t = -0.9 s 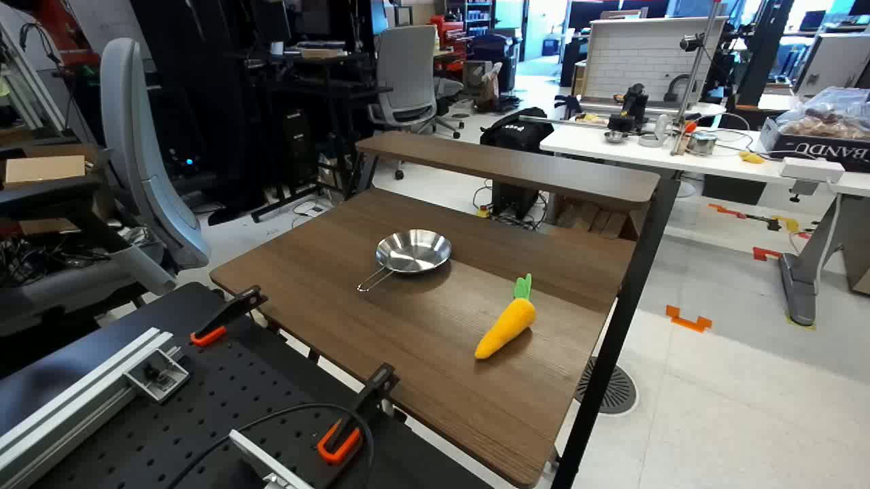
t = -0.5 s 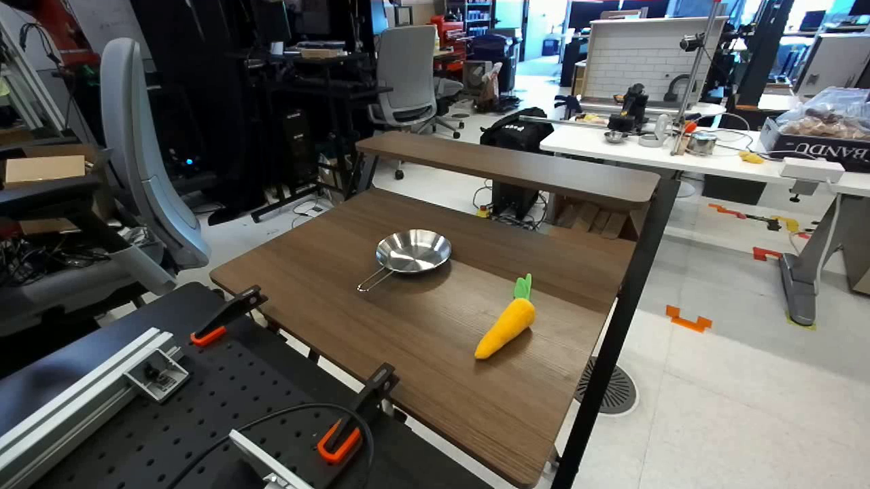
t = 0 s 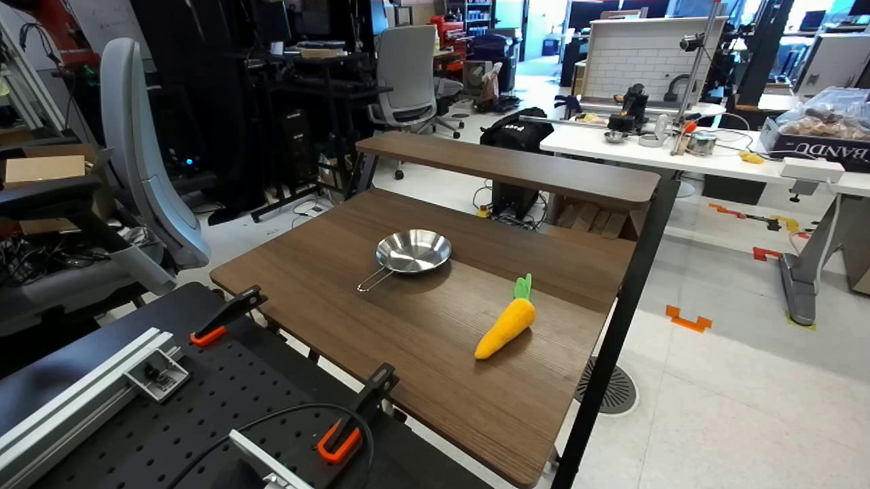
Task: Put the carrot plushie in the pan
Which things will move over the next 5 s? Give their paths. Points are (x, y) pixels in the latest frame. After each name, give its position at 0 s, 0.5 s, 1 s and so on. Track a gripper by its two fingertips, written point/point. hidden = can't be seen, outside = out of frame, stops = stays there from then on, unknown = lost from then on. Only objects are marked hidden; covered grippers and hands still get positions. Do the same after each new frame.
orange carrot plushie: (508, 322) (508, 322) (508, 322) (508, 322) (508, 322) (508, 322) (508, 322) (508, 322) (509, 323) (512, 323) (509, 300)
gripper: (277, 37)/(222, 39) (277, 38)/(222, 40) (300, 72)/(244, 72) (375, 153)/(317, 143) (439, 241)/(379, 217) (491, 293)/(430, 266) (523, 318)/(464, 291) (536, 336)/(478, 310) (530, 346)/(494, 330) (517, 341)/(508, 337) (515, 317)/(509, 315)

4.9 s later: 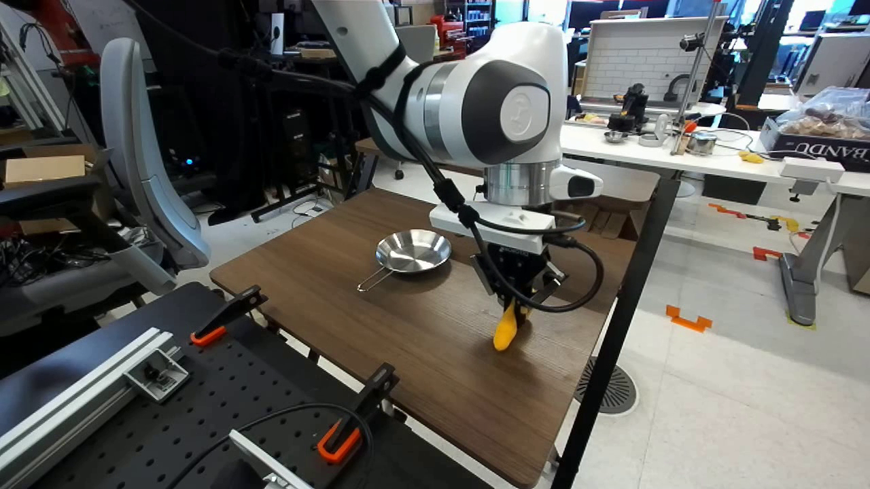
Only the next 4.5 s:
orange carrot plushie: (513, 312) (497, 266) (461, 228) (427, 216) (413, 221) (414, 230) (419, 239) (421, 246) stops
gripper: (516, 328)/(510, 325) (501, 281)/(494, 279) (466, 240)/(460, 239) (433, 226)/(427, 225) (423, 229)/(411, 227) (434, 229)/(397, 225) (438, 227)/(393, 222) (440, 222)/(394, 217) (437, 204)/(389, 201) (432, 194)/(383, 190)

